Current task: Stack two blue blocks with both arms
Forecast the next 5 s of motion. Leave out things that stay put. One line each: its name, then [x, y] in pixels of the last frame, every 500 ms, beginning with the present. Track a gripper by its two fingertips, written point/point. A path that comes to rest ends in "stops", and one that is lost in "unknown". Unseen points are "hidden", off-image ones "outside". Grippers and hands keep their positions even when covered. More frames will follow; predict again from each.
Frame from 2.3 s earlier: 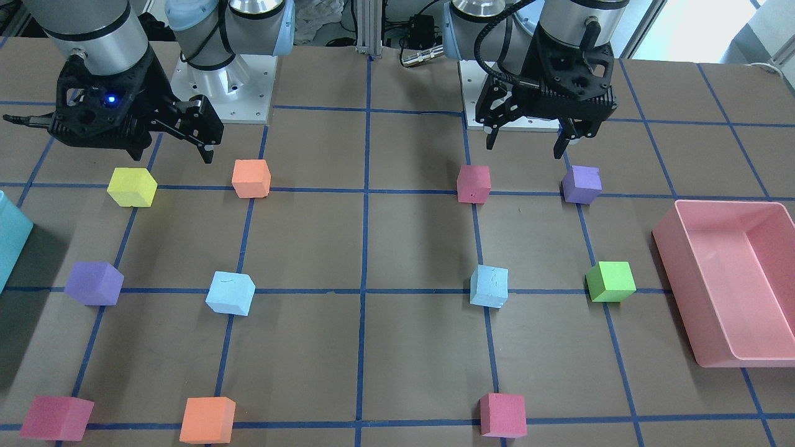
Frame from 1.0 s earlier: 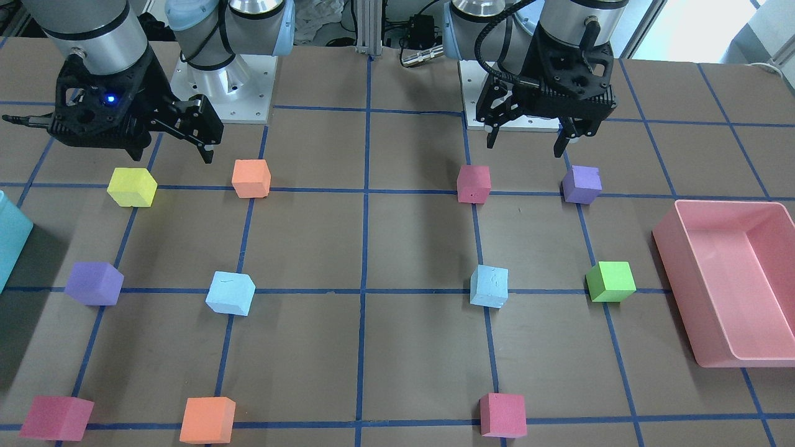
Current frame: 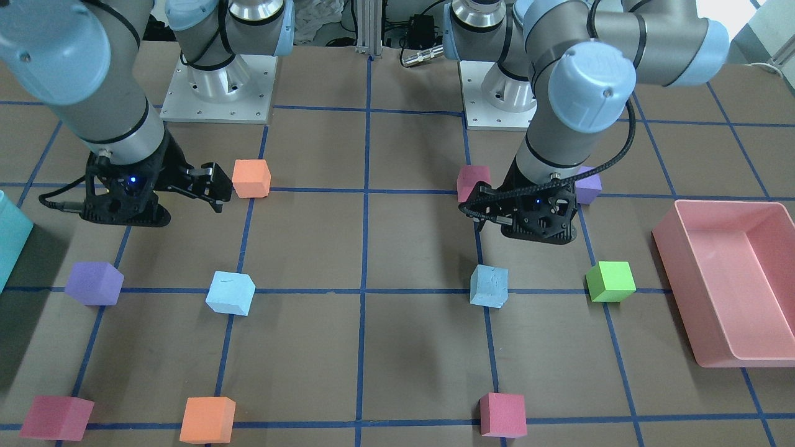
light blue block: [231, 293] [231, 293] [231, 293] [231, 293] [233, 292] [277, 266] [321, 240] [365, 214] stops
robot's left gripper: [533, 234]/[481, 228] [521, 268]/[474, 263] [516, 278]/[471, 273] [514, 283]/[469, 279] [512, 284]/[469, 280] [509, 285]/[471, 281] [503, 287]/[477, 284] [502, 287]/[480, 285] [505, 288]/[482, 286] [504, 285]/[480, 282] [504, 274]/[480, 271]
robot's right gripper: [219, 209]/[159, 206] [229, 278]/[177, 270] [241, 301]/[193, 292] [251, 294]/[204, 289] [249, 298]/[210, 294] [256, 293]/[227, 290] [340, 237]/[312, 238] [383, 204]/[358, 206] stops

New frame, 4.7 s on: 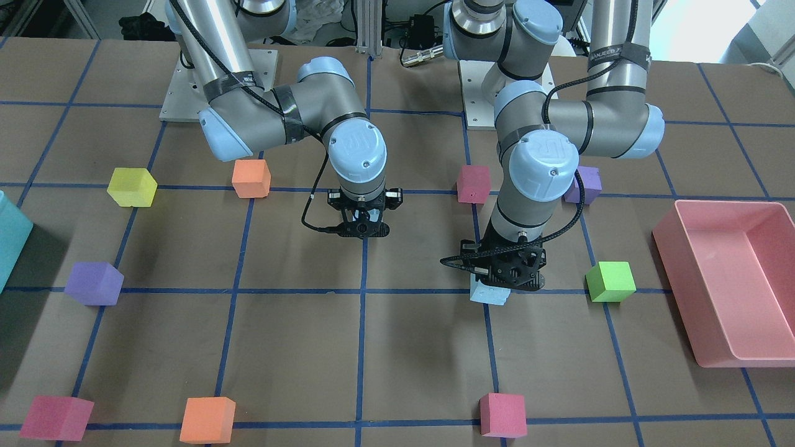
light blue block: [491, 284] [490, 276] [466, 258] [427, 235] [394, 214] [369, 197] stops
robot's left gripper: [503, 281]/[479, 278] [503, 271]/[479, 268] [496, 255]/[472, 252] [443, 229]/[419, 226] [390, 204]/[367, 202] [382, 190]/[359, 188] [383, 188]/[361, 187] [382, 190]/[359, 188] [380, 193]/[358, 191] [381, 191]/[351, 190] [390, 188]/[345, 186]
robot's right gripper: [380, 209]/[356, 209] [381, 208]/[349, 207] [370, 203]/[325, 202] [263, 206]/[208, 202] [186, 170]/[123, 160] [189, 146]/[125, 137] [195, 144]/[130, 139] [197, 144]/[132, 140] [207, 146]/[143, 143] stops

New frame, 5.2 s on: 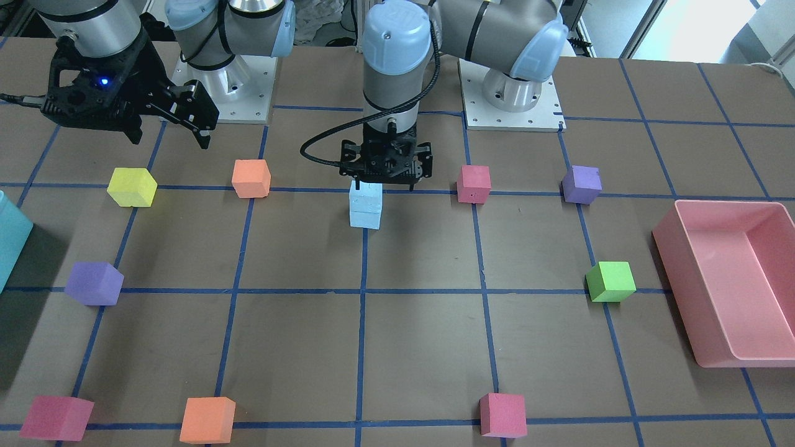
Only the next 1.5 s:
robot's left gripper: [409, 188]/[360, 187] [509, 165]/[450, 160] [552, 149]/[491, 144] [580, 150]/[517, 146]

